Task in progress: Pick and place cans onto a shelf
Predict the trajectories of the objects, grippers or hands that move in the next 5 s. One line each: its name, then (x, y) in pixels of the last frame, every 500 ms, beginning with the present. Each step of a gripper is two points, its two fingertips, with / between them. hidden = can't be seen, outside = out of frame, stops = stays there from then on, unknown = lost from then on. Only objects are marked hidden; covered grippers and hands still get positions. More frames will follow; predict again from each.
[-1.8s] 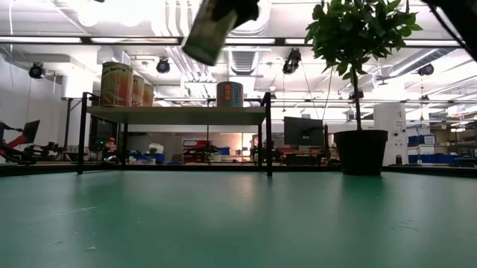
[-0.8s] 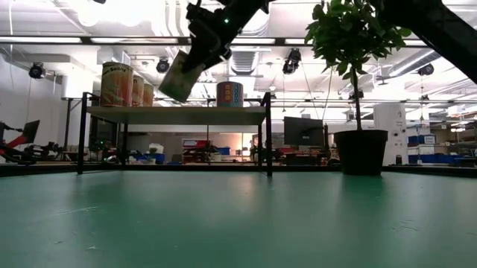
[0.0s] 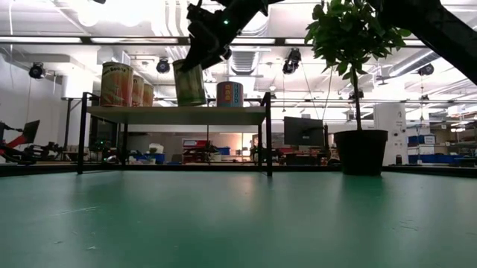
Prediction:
green pears can: (189, 83) (182, 85) (182, 85) (182, 85) (182, 85) (182, 85) (180, 85) (178, 85) stops
robot's left gripper: outside outside outside outside outside (187, 40)/(187, 40) (188, 71)/(188, 71) (182, 73)/(182, 73) (181, 71)/(181, 71) (195, 33)/(195, 33) outside
robot's right gripper: (182, 70)/(192, 72) (176, 69)/(187, 71) (188, 27)/(193, 33) outside/(222, 1) outside outside outside outside outside outside outside

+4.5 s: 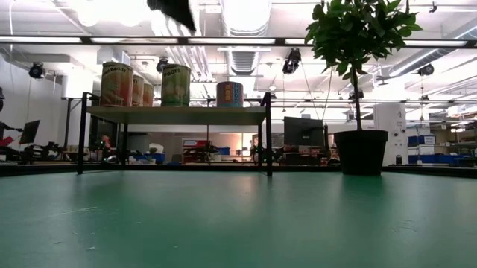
green peas can: hidden hidden hidden hidden hidden hidden hidden hidden (300, 31) (202, 25) (191, 54)
robot's left gripper: (195, 33)/(195, 33) outside outside outside outside outside outside outside outside outside outside
robot's right gripper: outside outside (419, 22)/(419, 23) outside outside outside outside outside outside/(293, 19) (201, 8)/(205, 20) (195, 44)/(201, 47)

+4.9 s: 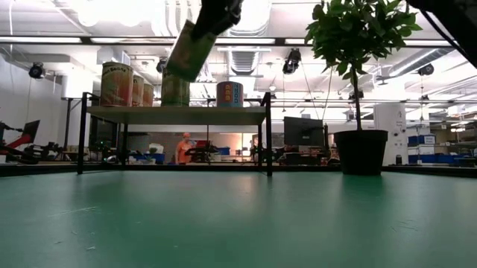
green peas can: (191, 51) (191, 66) (195, 77) (199, 81) (200, 82) (201, 83) (201, 83) (199, 84) (194, 84) (191, 85) (189, 85)
robot's left gripper: outside outside outside outside outside outside outside outside outside outside (155, 26)/(155, 26)
robot's right gripper: (195, 40)/(201, 44) (191, 61)/(197, 62) (192, 67)/(199, 67) (185, 62)/(194, 62) (185, 66)/(192, 64) (179, 70)/(186, 65) (205, 46)/(207, 46) (214, 65)/(214, 65) (206, 72)/(206, 72) (209, 71)/(209, 71) (217, 67)/(217, 67)

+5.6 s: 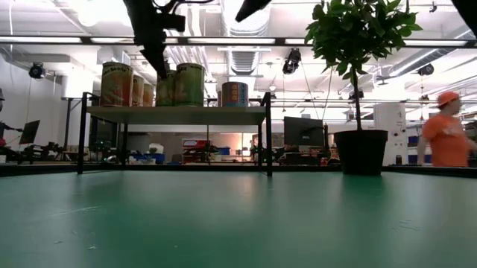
green peas can: (189, 85) (189, 85) (189, 85) (189, 85) (182, 85) (180, 86) stops
robot's left gripper: (164, 77)/(164, 77) (172, 72)/(172, 72) (177, 16)/(177, 16) (161, 3)/(161, 3) (157, 1)/(157, 1) (162, 9)/(162, 9) (174, 10)/(174, 10) (176, 55)/(176, 55) (172, 69)/(172, 69) (168, 69)/(168, 69) (168, 68)/(168, 68)
robot's right gripper: (235, 22)/(235, 22) (224, 35)/(224, 35) (209, 68)/(209, 68) (203, 79)/(203, 79) (193, 69)/(193, 69) (209, 41)/(209, 41) (253, 22)/(253, 22) (272, 19)/(272, 19) stops

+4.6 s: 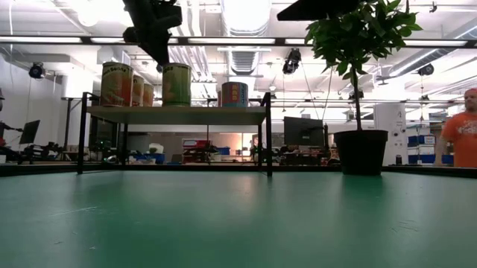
robot's left gripper: (168, 69)/(168, 69) (167, 66)/(167, 66) (177, 64)/(177, 64) (169, 68)/(169, 68) (176, 42)/(176, 42) (156, 58)/(156, 58) (165, 54)/(165, 54) (164, 55)/(164, 55) (166, 60)/(166, 60) (171, 59)/(171, 59) (179, 56)/(179, 56)

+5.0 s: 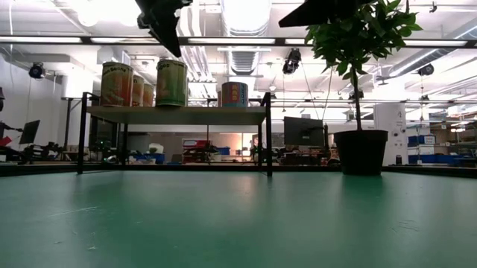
robot's left gripper: (179, 56)/(179, 56) (162, 51)/(162, 51) (164, 49)/(164, 49) (166, 57)/(166, 57) (165, 59)/(165, 59) (165, 59)/(165, 59) (166, 59)/(166, 59) (168, 47)/(168, 47) (166, 58)/(166, 58) (167, 59)/(167, 59) (170, 51)/(170, 51)
robot's right gripper: (277, 25)/(277, 25) (257, 20)/(257, 20) (201, 31)/(201, 31) (177, 54)/(177, 54) (175, 53)/(175, 53) (177, 66)/(177, 66) (182, 70)/(182, 70) (186, 72)/(186, 72) (183, 69)/(183, 69) stops

